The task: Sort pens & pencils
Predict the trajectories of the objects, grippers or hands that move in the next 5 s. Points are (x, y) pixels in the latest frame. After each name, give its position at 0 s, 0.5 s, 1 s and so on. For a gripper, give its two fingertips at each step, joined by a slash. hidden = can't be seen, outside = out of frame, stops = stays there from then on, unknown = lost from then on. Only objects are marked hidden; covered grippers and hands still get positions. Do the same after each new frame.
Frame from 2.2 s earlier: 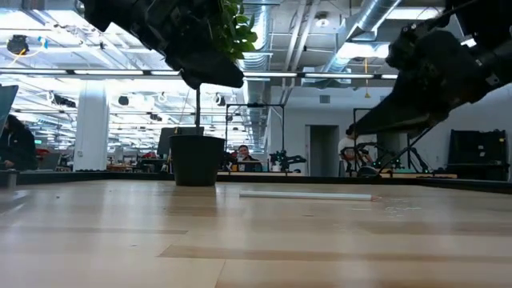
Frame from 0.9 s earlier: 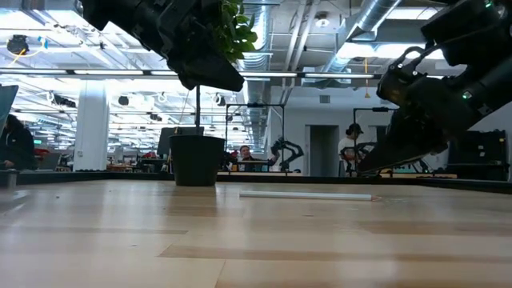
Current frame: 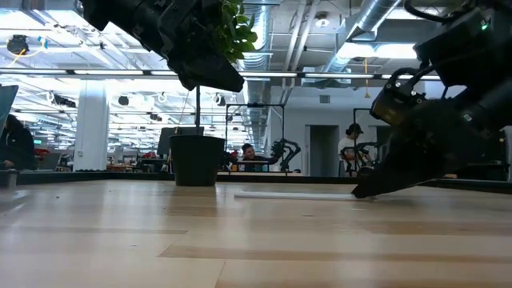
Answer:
white pencil: (306, 196) (306, 196) (304, 196) (302, 196) (304, 195) (306, 194) (306, 194) (305, 194) (302, 191) (294, 180) (285, 169)
robot's left gripper: (239, 88)/(240, 84) (239, 88)/(240, 84) (239, 88)/(240, 84) (239, 88)/(240, 84) (239, 89)/(240, 85) (238, 90)/(238, 87) (238, 91)/(238, 87) (238, 91)/(238, 87) (225, 107)/(226, 105) (216, 116)/(217, 114) (187, 135)/(189, 135)
robot's right gripper: (355, 193)/(353, 194) (351, 194)/(350, 195) (346, 195)/(345, 196) (345, 195)/(344, 195) (345, 194)/(344, 194) (344, 194)/(344, 194) (344, 194)/(344, 194) (344, 194)/(344, 194) (341, 189)/(341, 189) (338, 184)/(337, 184) (319, 169)/(319, 169)

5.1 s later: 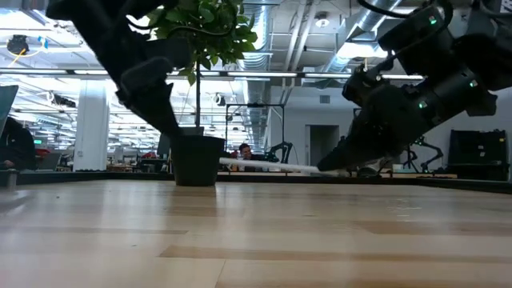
white pencil: (283, 166) (301, 104) (339, 43) (436, 2) hidden hidden hidden hidden hidden hidden hidden
robot's left gripper: (177, 137)/(179, 138) (154, 113)/(157, 114) (161, 98)/(164, 99) (166, 98)/(170, 99) (170, 99)/(174, 99) (172, 97)/(177, 97) (172, 97)/(177, 97) (172, 97)/(177, 97) (172, 99)/(176, 98) (169, 95)/(173, 94) (138, 61)/(140, 58)
robot's right gripper: (319, 167)/(319, 168) (343, 103)/(342, 105) (360, 56)/(359, 59) outside outside outside outside outside outside outside (454, 29)/(451, 34)

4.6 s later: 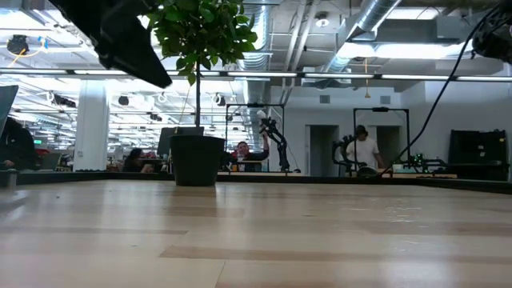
robot's left gripper: (167, 87)/(170, 86) (136, 56)/(137, 53) (127, 42)/(129, 41) (133, 33)/(135, 32) (138, 18)/(133, 12) (117, 4)/outside (118, 22)/(108, 14) (116, 35)/(107, 28) (113, 36)/(103, 29) (112, 47)/(102, 40) (110, 56)/(99, 49)
robot's right gripper: outside (451, 37)/(448, 42) (427, 61)/(426, 63) outside outside outside outside outside/(471, 5) (481, 12)/(467, 18) (479, 23)/(466, 29) (439, 81)/(431, 84)

